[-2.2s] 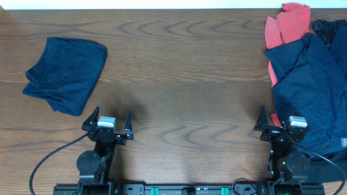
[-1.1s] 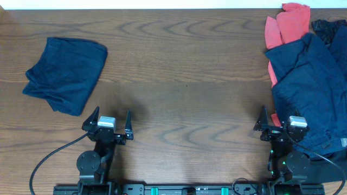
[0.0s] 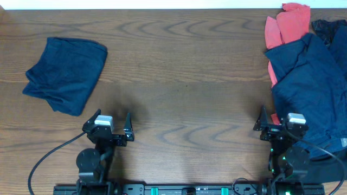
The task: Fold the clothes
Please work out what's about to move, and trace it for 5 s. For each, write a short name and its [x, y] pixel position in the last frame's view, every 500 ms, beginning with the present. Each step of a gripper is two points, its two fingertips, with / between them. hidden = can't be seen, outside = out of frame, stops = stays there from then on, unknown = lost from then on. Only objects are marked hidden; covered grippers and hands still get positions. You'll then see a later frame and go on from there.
navy blue shorts: [313, 91] [313, 91] [313, 89] [308, 87] [303, 84] [297, 81] [254, 79] [237, 77] [233, 76] [219, 75] [195, 74]
red shirt: [288, 68] [288, 68] [288, 68] [288, 68] [288, 68] [288, 68] [281, 65] [280, 65] [280, 65] [278, 64] [275, 63]
robot's left gripper: [101, 110]/[129, 113] [100, 103]/[128, 105] [103, 102]/[130, 102] [103, 102]/[130, 102] [103, 102]/[130, 102] [103, 102]/[130, 102] [103, 100]/[130, 101] [111, 97]/[136, 98] [148, 107]/[168, 106] [171, 112]/[173, 111] [131, 77]/[131, 76]
robot's right gripper: [263, 106]/[294, 110] [263, 86]/[294, 89] [263, 82]/[288, 82] [273, 92]/[282, 92] [279, 89]/[279, 89] [244, 77]/[244, 77] [181, 57]/[182, 56] [198, 60]/[224, 53] [255, 66]/[286, 67] [256, 69]/[287, 71] [256, 69]/[287, 71]

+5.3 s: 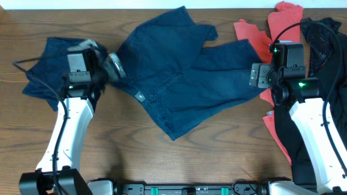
navy blue shorts: [181, 73] [181, 73] [181, 73] [181, 73] [181, 74] [178, 82] [176, 85] [175, 85] [173, 86] [169, 85] [169, 81]
robot's left gripper: [101, 74]/[124, 65] [140, 123]/[157, 116] [169, 139]/[184, 127] [174, 142]/[186, 125] [175, 140]/[180, 130] [143, 142]/[145, 140] [131, 137]/[133, 134] [130, 137]/[132, 134] [131, 142]/[131, 141] [136, 146]/[137, 146] [118, 121]/[118, 121]
robot's right gripper: [256, 71]/[287, 72] [256, 73]/[287, 76] [256, 73]/[287, 76] [256, 75]/[287, 77] [256, 76]/[287, 78] [250, 88]/[280, 90] [234, 127]/[259, 138] [237, 125]/[248, 133] [247, 128]/[247, 128] [268, 91]/[268, 91] [247, 46]/[247, 46]

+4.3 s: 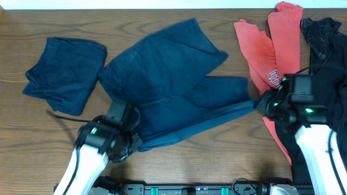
navy blue shorts: [169, 86] [169, 83] [168, 80] [162, 79] [161, 78] [159, 81] [168, 83] [179, 85] [189, 87] [192, 88] [194, 89]
robot's left gripper: [134, 146]/[134, 146] [125, 134]/[126, 133] [111, 118]/[111, 117] [101, 96]/[102, 95] [91, 98]/[96, 88] [94, 92]/[106, 81] [109, 102]/[122, 93] [110, 112]/[123, 104] [118, 116]/[139, 105] [126, 109]/[146, 99] [141, 102]/[142, 102]
robot's right gripper: [260, 103]/[260, 103] [261, 67]/[261, 67] [220, 29]/[220, 29] [207, 31]/[207, 31] [193, 18]/[203, 15] [211, 47]/[235, 45] [202, 73]/[223, 77] [216, 84]/[216, 84] [240, 94]/[249, 96] [243, 73]/[261, 77] [245, 69]/[263, 73]

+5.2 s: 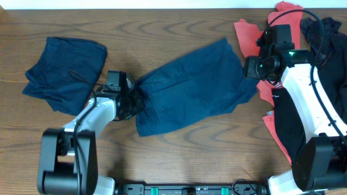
navy blue shorts: [195, 89] [184, 95] [165, 97] [162, 96] [161, 90] [162, 87] [167, 88] [170, 88] [172, 88] [178, 88] [182, 88]
robot's left gripper: [140, 107]/[141, 107] [131, 100]/[132, 100] [129, 92]/[130, 91] [121, 86]/[122, 85] [120, 80]/[121, 80] [138, 67]/[138, 66] [172, 79]/[173, 78] [167, 75]/[177, 71] [136, 82]/[146, 77] [138, 111]/[148, 106] [148, 122]/[157, 117]
robot's right gripper: [244, 70]/[258, 72] [209, 82]/[209, 82] [158, 110]/[158, 110] [170, 88]/[173, 87] [205, 88]/[205, 88] [193, 103]/[193, 103] [191, 104]/[191, 104] [208, 91]/[217, 89] [195, 73]/[202, 70] [184, 99]/[189, 96] [198, 63]/[210, 58]

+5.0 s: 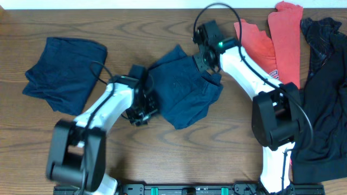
navy blue shorts: [182, 88] [182, 88] [179, 93] [183, 102] [183, 102] [183, 102] [181, 97] [135, 72] [76, 57] [54, 59] [37, 61]
folded navy garment: [67, 74] [67, 74] [67, 74] [67, 74] [67, 74] [67, 74] [67, 74] [65, 75] [56, 80] [42, 87] [41, 87]
robot's left gripper: [148, 122]/[157, 117] [129, 67]/[146, 61] [138, 96]/[143, 95] [145, 118]/[150, 116] [131, 85]/[154, 80] [151, 86]/[170, 87] [174, 94]/[174, 94] [111, 52]/[112, 52] [45, 65]/[46, 65] [39, 54]/[39, 53] [10, 65]/[10, 65]
robot's right gripper: [198, 63]/[210, 58] [199, 71]/[214, 66] [200, 94]/[213, 91] [211, 73]/[228, 70] [216, 60]/[236, 57] [216, 66]/[237, 62] [217, 68]/[238, 65] [217, 69]/[238, 66] [218, 72]/[239, 68] stops

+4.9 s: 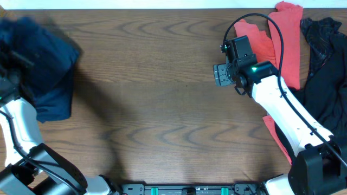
navy blue shorts: [36, 57] [41, 77] [40, 78] [39, 78] [48, 73] [59, 67] [66, 64] [64, 65] stops
folded navy garment: [41, 87] [41, 87] [41, 86] [42, 86] [51, 81] [62, 74] [69, 69] stops
robot's left gripper: [13, 56]/[14, 56] [10, 95]/[21, 80] outside [33, 89]/[38, 83] [63, 79]/[68, 74] [60, 77]/[70, 68] [44, 82]/[57, 71] [45, 90]/[58, 78] [99, 71]/[123, 68] [92, 86]/[121, 87] [83, 106]/[117, 109]
robot's right gripper: [218, 73]/[239, 69] [218, 74]/[240, 70] [218, 74]/[240, 70] [218, 76]/[240, 72] [218, 76]/[240, 72] [219, 75]/[241, 72] [219, 76]/[241, 72] [218, 74]/[243, 72] [232, 62]/[259, 66] [262, 68]/[294, 75] [259, 110]/[291, 115]

